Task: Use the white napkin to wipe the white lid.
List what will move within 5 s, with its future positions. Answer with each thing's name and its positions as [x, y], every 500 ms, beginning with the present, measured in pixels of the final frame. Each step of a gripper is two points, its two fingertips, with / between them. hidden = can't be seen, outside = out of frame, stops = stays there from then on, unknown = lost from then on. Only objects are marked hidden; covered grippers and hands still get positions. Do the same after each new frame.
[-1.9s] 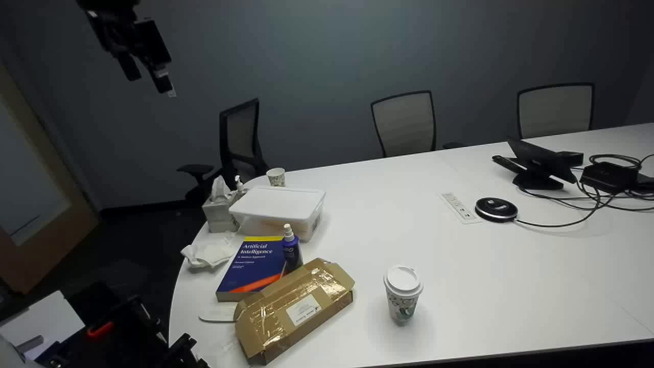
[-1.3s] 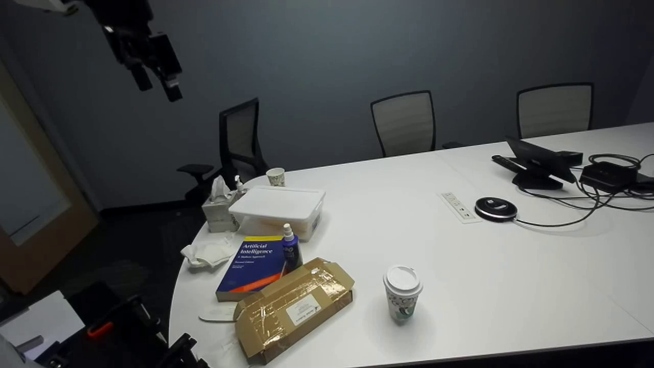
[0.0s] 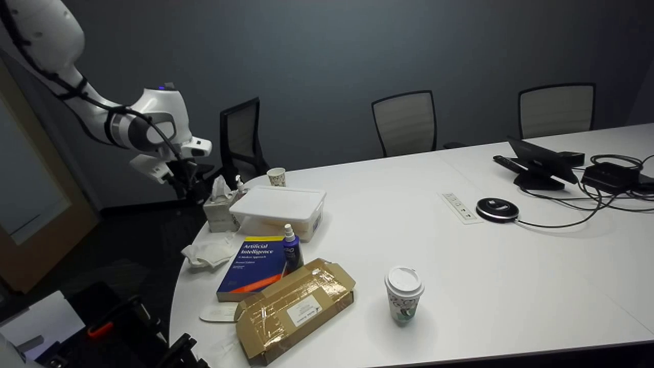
white napkin: [211, 251] [211, 251] [212, 252] [213, 252] [213, 250] [222, 230] [239, 198] [259, 194] [271, 197] [270, 192] [266, 190]
gripper: [200, 207]/[183, 197] [202, 240]/[185, 229] [210, 260]/[193, 250] [214, 266]/[200, 258] [209, 260]/[205, 258] [207, 250]/[205, 249] [234, 211]/[231, 211] [264, 201]/[261, 201] [273, 211]/[271, 211] [273, 202]/[271, 202] [265, 198]/[263, 198]

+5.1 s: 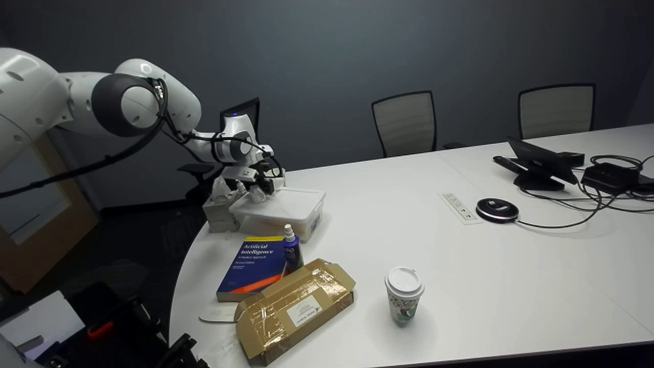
white napkin: [265, 189] [261, 193] [259, 197] [262, 201] [264, 198] [261, 191] [251, 190] [249, 194] [250, 200] [251, 199] [245, 194]
gripper: [265, 198]/[263, 197] [264, 201]/[262, 200] [256, 209]/[254, 208] [257, 215]/[255, 215] [265, 212]/[263, 212] [263, 199]/[261, 199] [249, 198]/[247, 197] [239, 208]/[236, 207] [242, 214]/[240, 213] [253, 215]/[251, 215] [245, 203]/[243, 202]

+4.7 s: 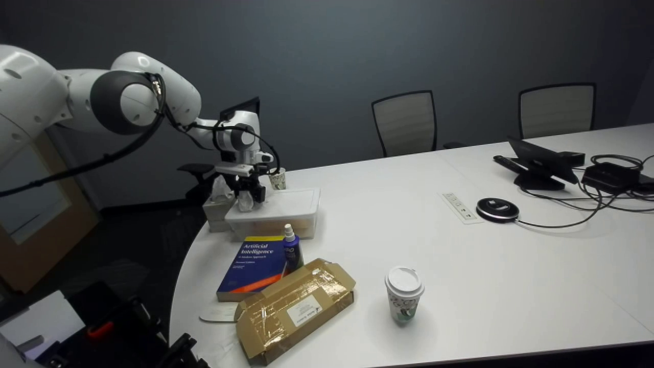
white napkin: [251, 196] [239, 192] [230, 190] [217, 187] [204, 218] [196, 244] [205, 251] [212, 255] stops
gripper: [252, 209]/[249, 208] [237, 204]/[234, 203] [228, 199]/[225, 199] [212, 196]/[209, 196] [195, 228]/[192, 227] [187, 258]/[185, 257] [199, 264]/[197, 263] [213, 263]/[205, 260] [219, 250]/[198, 242] [224, 219]/[201, 210] [231, 191]/[207, 183]

